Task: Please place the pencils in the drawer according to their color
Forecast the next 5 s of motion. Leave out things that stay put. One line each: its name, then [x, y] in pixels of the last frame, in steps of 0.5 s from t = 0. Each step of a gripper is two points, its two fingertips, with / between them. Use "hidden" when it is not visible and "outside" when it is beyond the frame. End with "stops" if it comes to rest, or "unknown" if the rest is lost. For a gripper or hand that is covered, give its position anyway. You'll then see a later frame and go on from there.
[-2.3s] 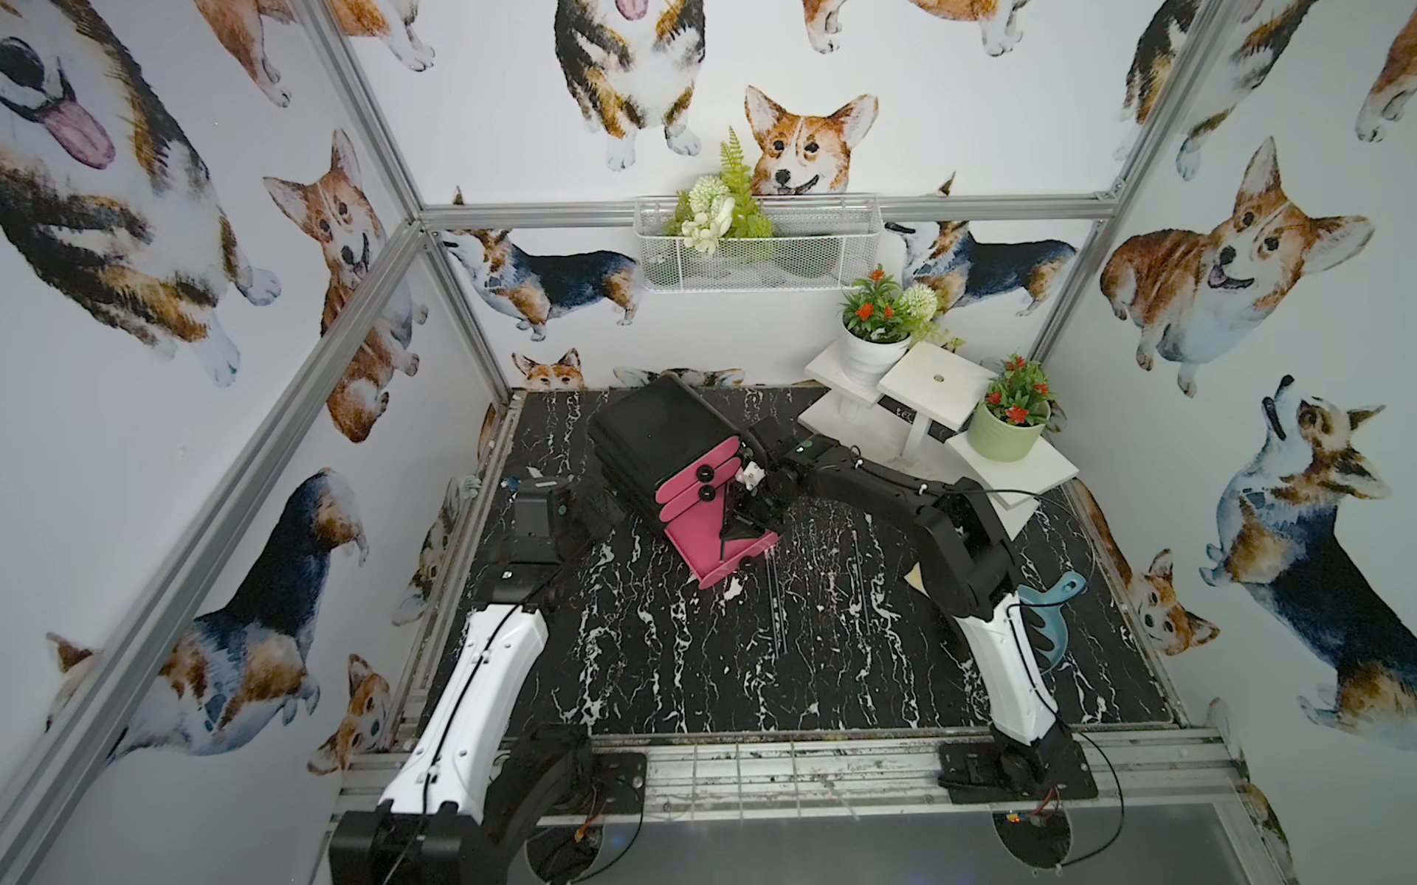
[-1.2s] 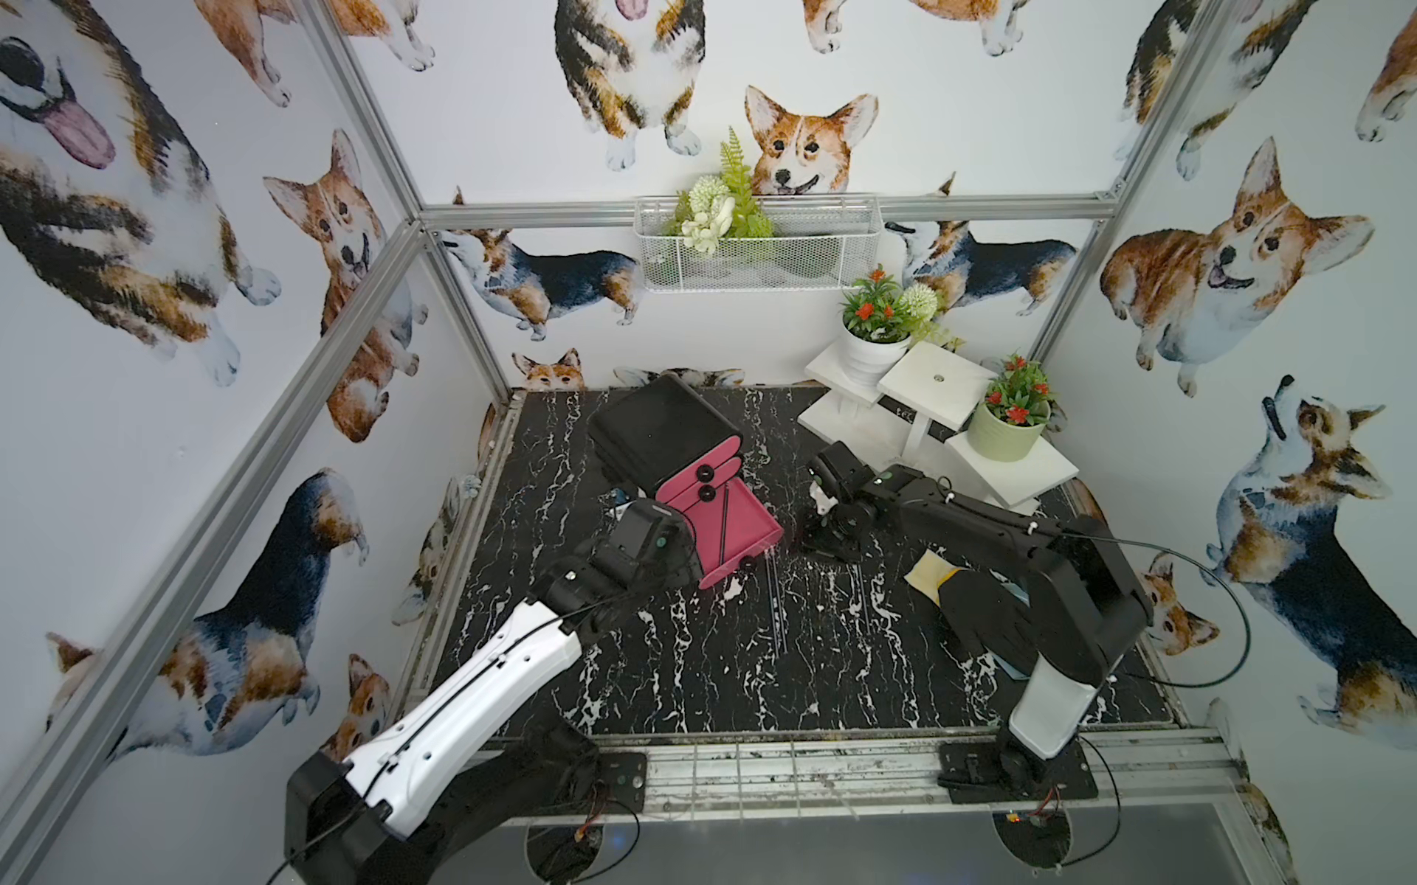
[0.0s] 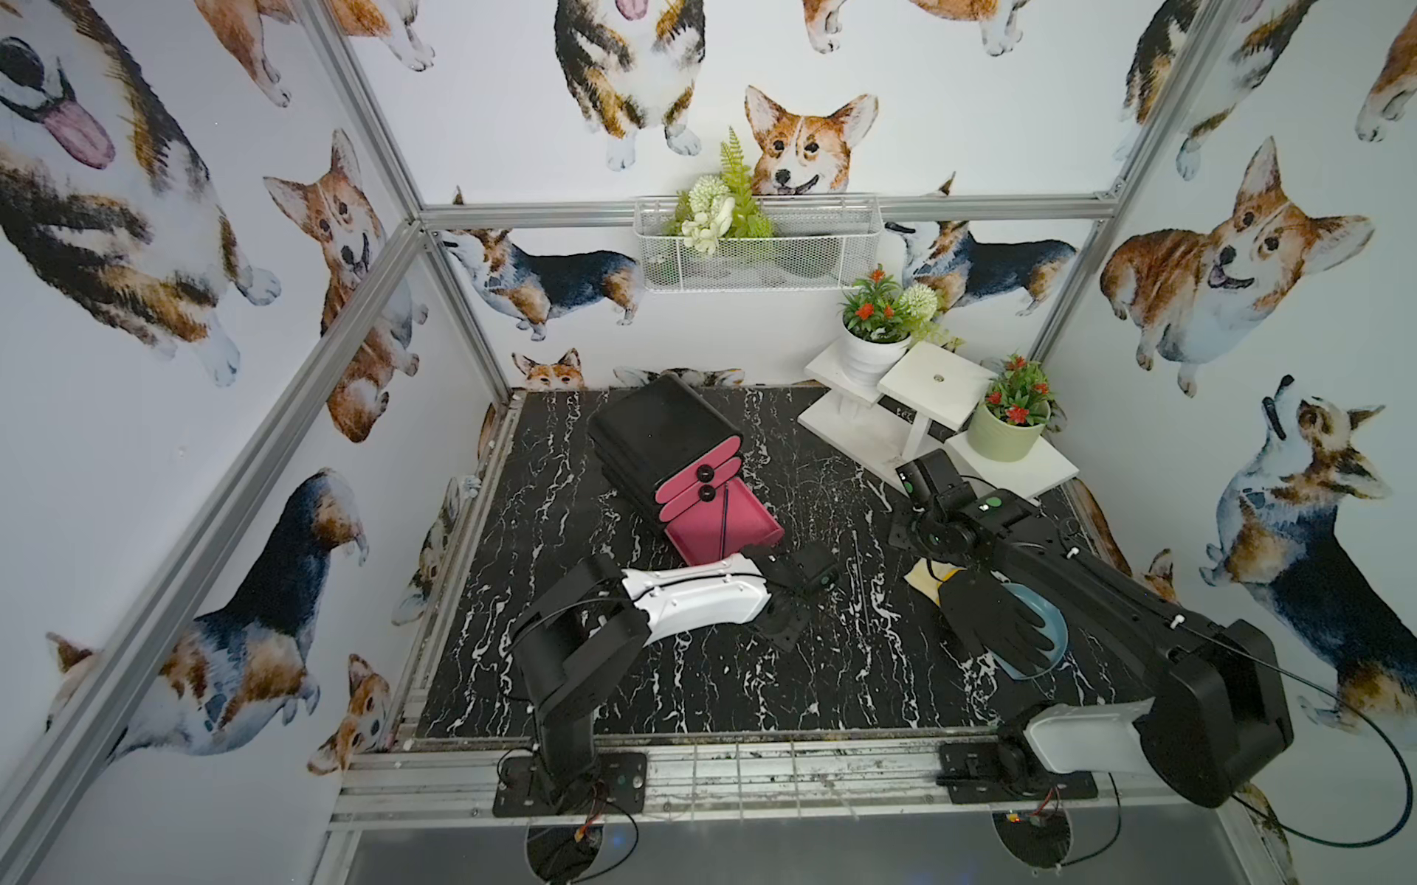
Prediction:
dark pencil with pale tip: [855, 602] [855, 602] [836, 620] [834, 651] [852, 681] stops
left gripper: [788, 646]/[768, 637] [784, 637]/[766, 631] [778, 630]/[770, 625] [778, 618]/[771, 613] [779, 604]/[773, 600] [757, 562]/[751, 557] [765, 555]/[759, 550] [790, 551]/[784, 546] [825, 552]/[818, 548] stops
right gripper: [892, 544]/[906, 555] [890, 544]/[903, 555] [891, 546]/[905, 557] [892, 585]/[906, 596] [892, 648]/[906, 659] [874, 641]/[887, 654] [870, 639]/[883, 653] [870, 639]/[883, 653] [875, 639]/[888, 653] [887, 635]/[900, 649] [893, 633]/[906, 646]

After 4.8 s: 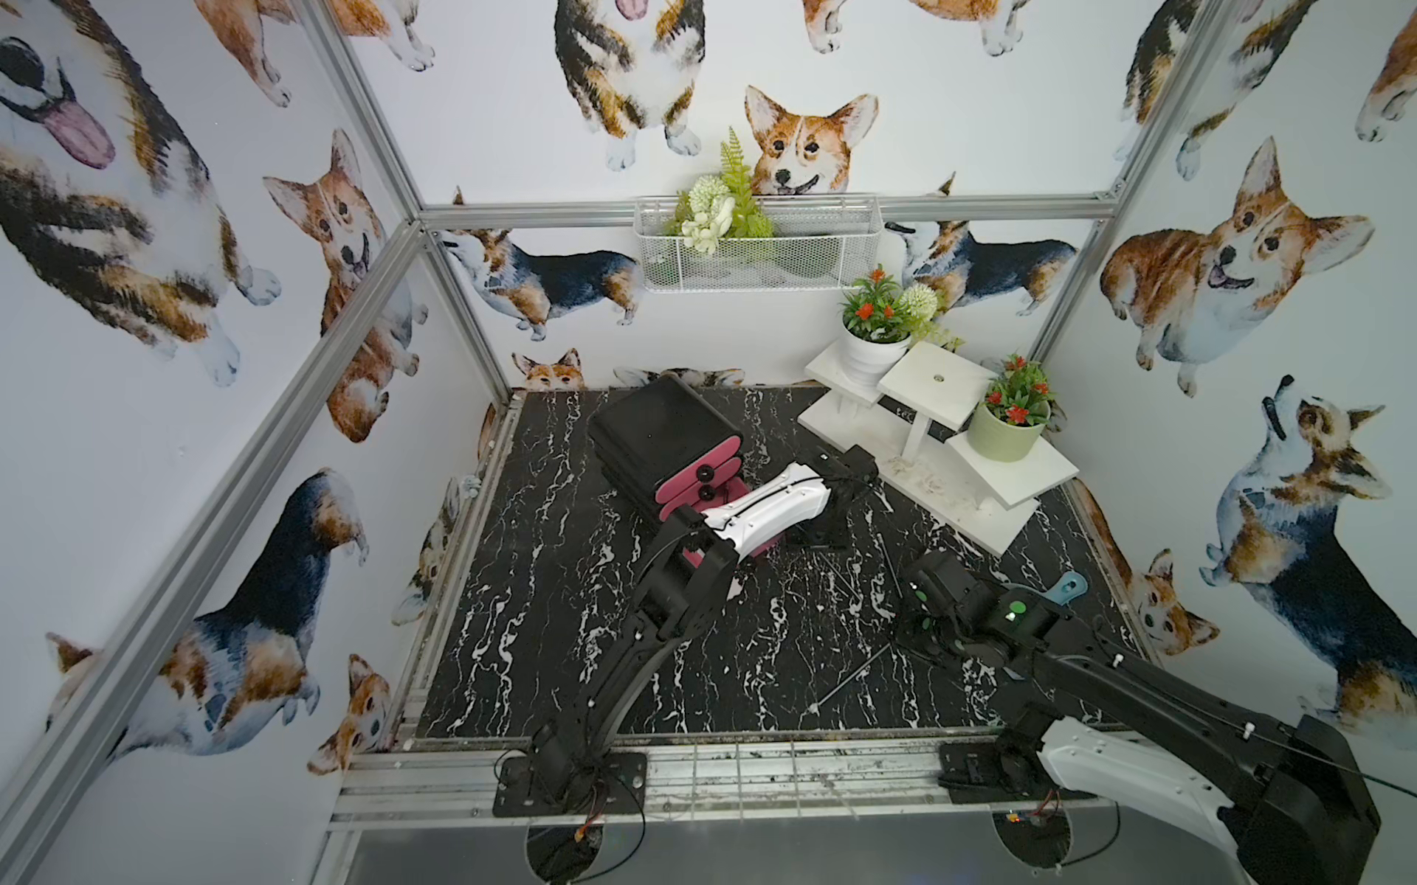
dark pencil: hidden hidden hidden hidden hidden [753, 535] [734, 528] [725, 532] stops
left gripper: [832, 549]/[826, 544] [828, 544]/[821, 540] [828, 538]/[821, 535] [828, 533]/[821, 531] [828, 526]/[821, 524] [791, 513]/[784, 509] [748, 505]/[740, 501] [742, 509]/[731, 504] [750, 516]/[733, 507] [749, 509]/[732, 500] [748, 502]/[731, 493]

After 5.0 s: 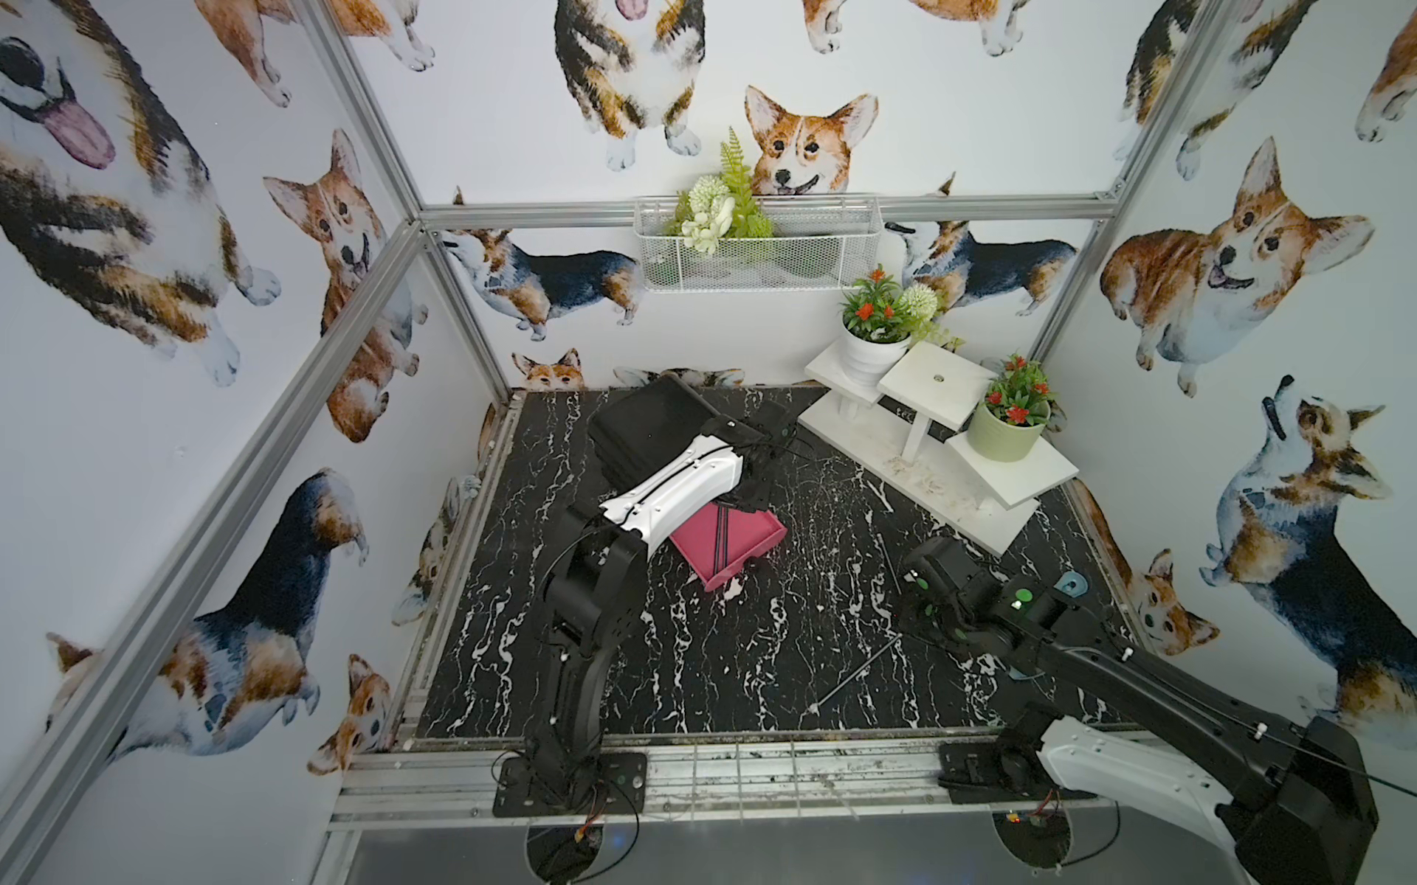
dark pencil with pale tip: [852, 675] [852, 675] [852, 675] [852, 672] [843, 650] [816, 591] [794, 583] [779, 578] [771, 569] stops
dark pencil: [892, 575] [892, 575] hidden hidden hidden [897, 615] stops
left gripper: [748, 502]/[731, 493] [809, 581]/[791, 572] [874, 660]/[854, 653] [868, 677]/[852, 668] [851, 650]/[845, 645] [823, 589]/[816, 585] [811, 574]/[804, 569] [803, 562]/[797, 558] [787, 546]/[777, 540] [786, 542]/[770, 533] [817, 542]/[799, 533]
right gripper: [903, 622]/[917, 635] [945, 608]/[958, 621] [973, 586]/[986, 599] [986, 574]/[999, 588] [989, 570]/[1002, 583] [986, 567]/[999, 580] [979, 564]/[992, 577] [970, 566]/[983, 579] [959, 573]/[972, 587] [949, 577]/[963, 591] [945, 577]/[959, 591]

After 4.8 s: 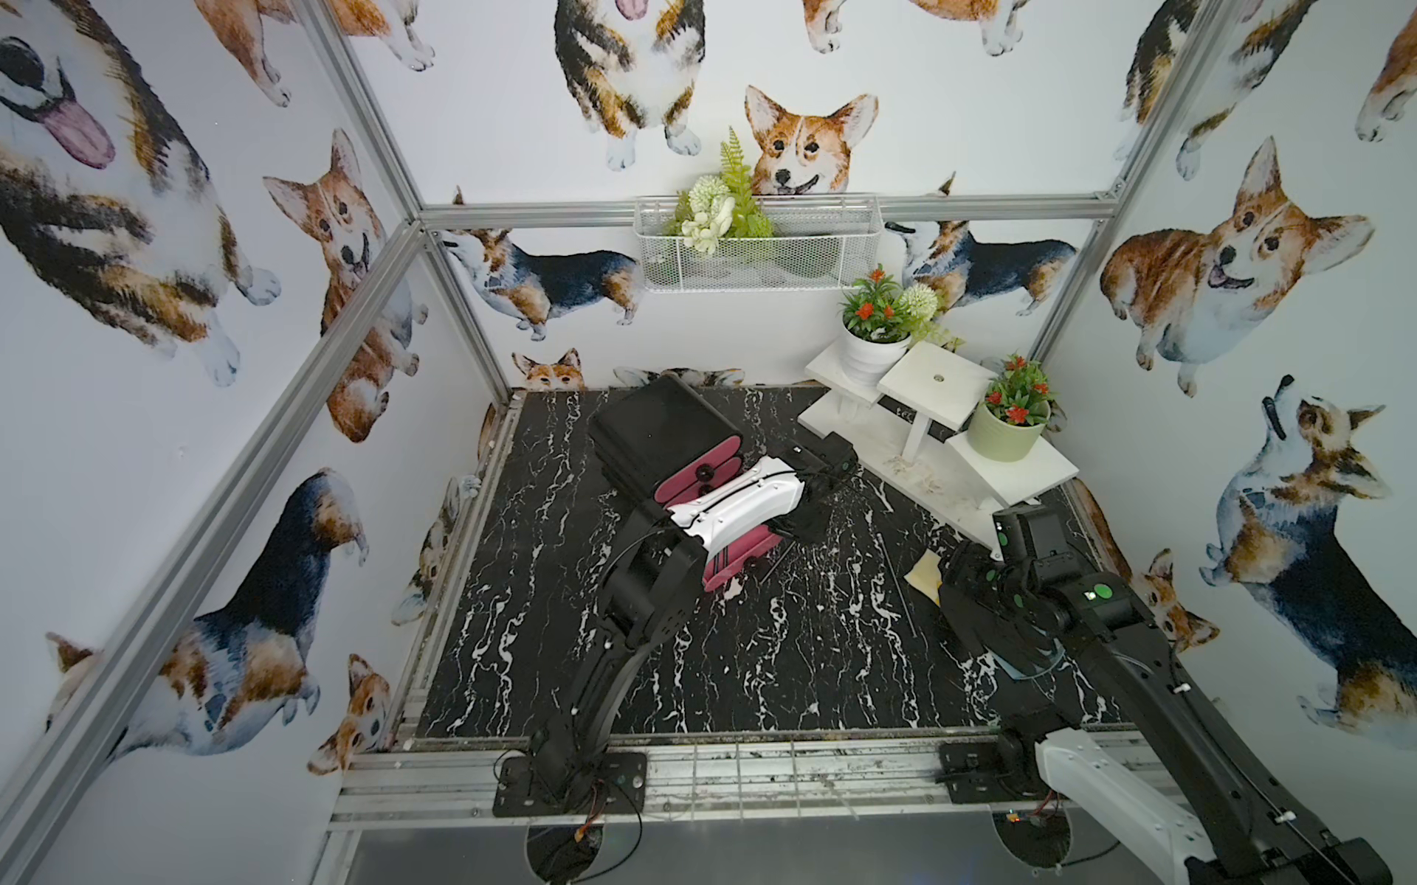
left gripper: [813, 542]/[795, 533] [824, 542]/[806, 533] [824, 539]/[806, 530] [826, 542]/[808, 533] [825, 537]/[807, 528] [814, 527]/[797, 518] [782, 517]/[764, 508] [739, 523]/[725, 511] [686, 530]/[675, 517] [659, 531]/[648, 518] [663, 531]/[652, 518]
right gripper: [945, 577]/[959, 591] [945, 577]/[959, 591] [948, 577]/[961, 590] [950, 572]/[963, 586] [945, 572]/[958, 585] [937, 573]/[950, 586] [906, 580]/[920, 592] [843, 567]/[857, 577] [795, 550]/[809, 560] [782, 551]/[790, 558] [787, 553]/[793, 558]

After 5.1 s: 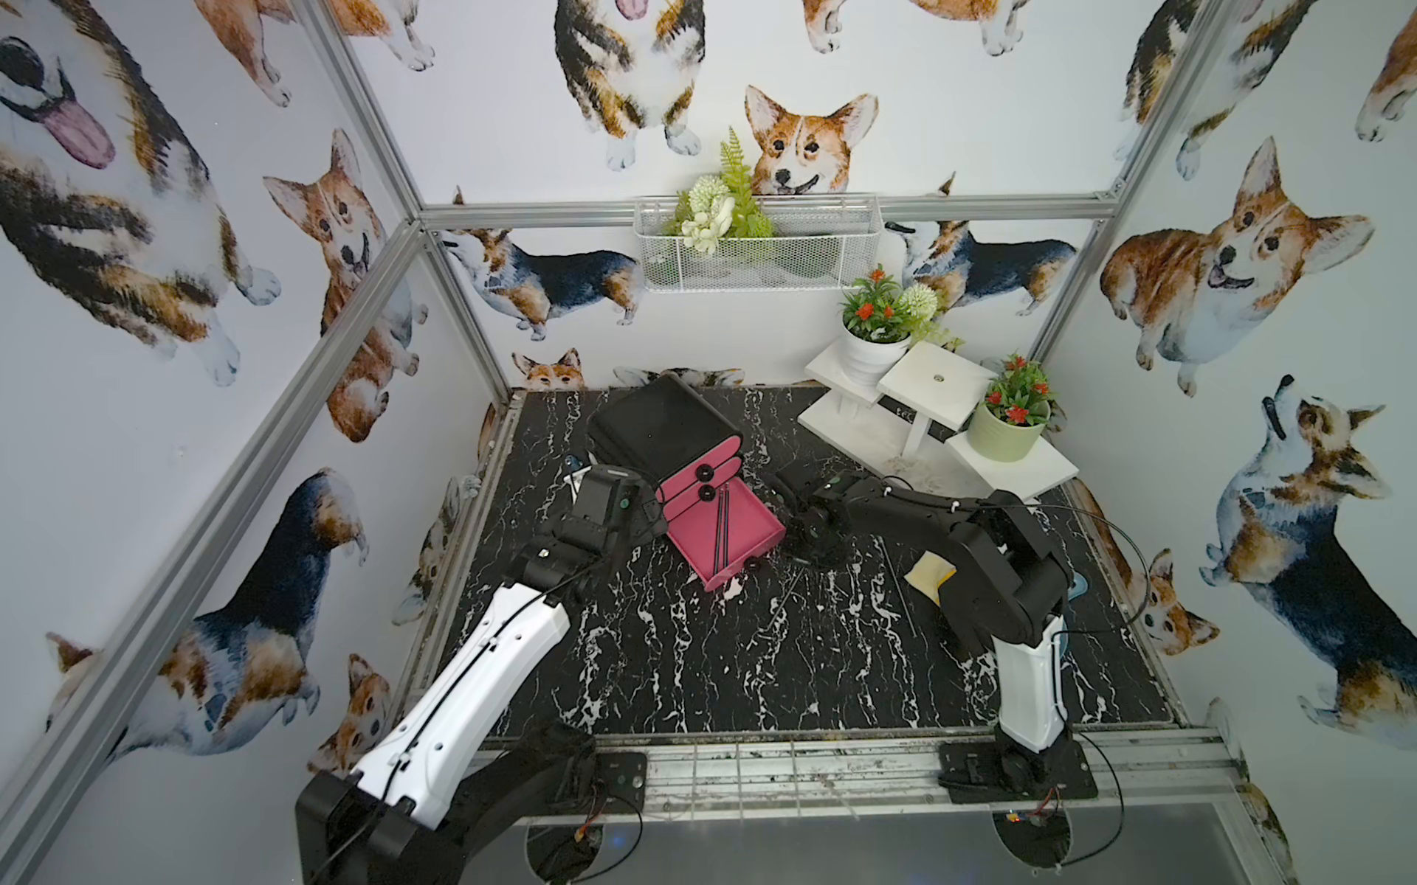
dark pencil with pale tip: [784, 580] [790, 580] [789, 577] [766, 562] [731, 558] [714, 558] [718, 552] [722, 546] [733, 540] [723, 532] [715, 530]
right gripper: [788, 553]/[795, 558] [793, 551]/[799, 555] [793, 543]/[799, 547] [772, 529]/[779, 533] [749, 528]/[756, 533] [740, 535]/[747, 540] [741, 546]/[747, 551] [742, 558]/[748, 562] [742, 551]/[748, 555] [723, 532]/[732, 541] [755, 531]/[767, 541]

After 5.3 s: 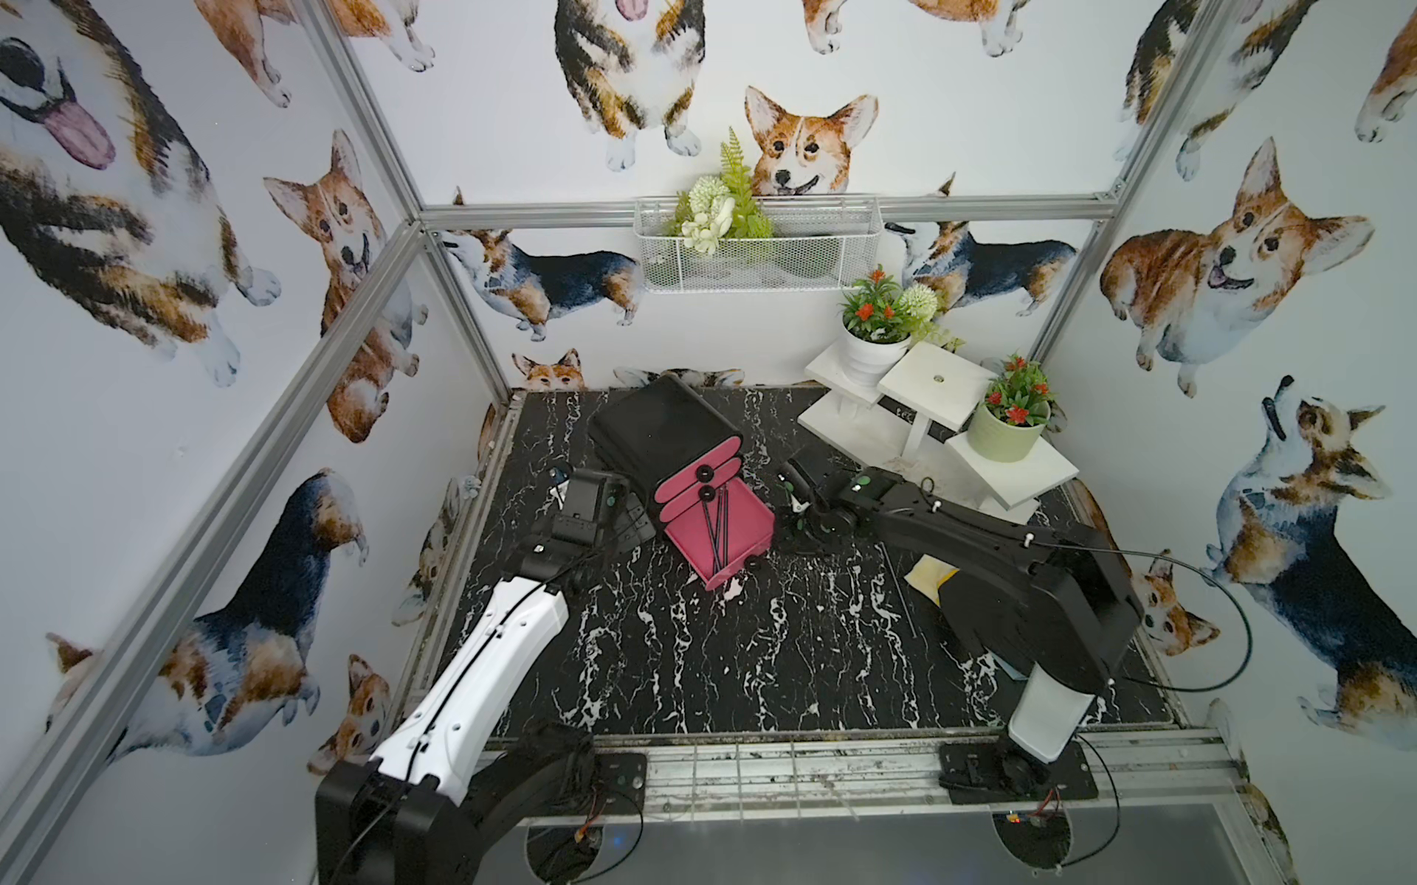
dark pencil: [897, 615] [897, 615] [897, 615] [894, 613] [873, 597] [827, 568] [759, 550] [728, 545] [722, 533] stops
right gripper: [777, 531]/[790, 542] [872, 588]/[887, 598] [884, 595]/[897, 603] [883, 594]/[891, 599] [864, 584]/[871, 588] [823, 563]/[829, 567] [757, 552]/[764, 557] [727, 547]/[734, 551] [717, 533]/[724, 538] [726, 529]/[737, 540] [770, 560]/[784, 571]

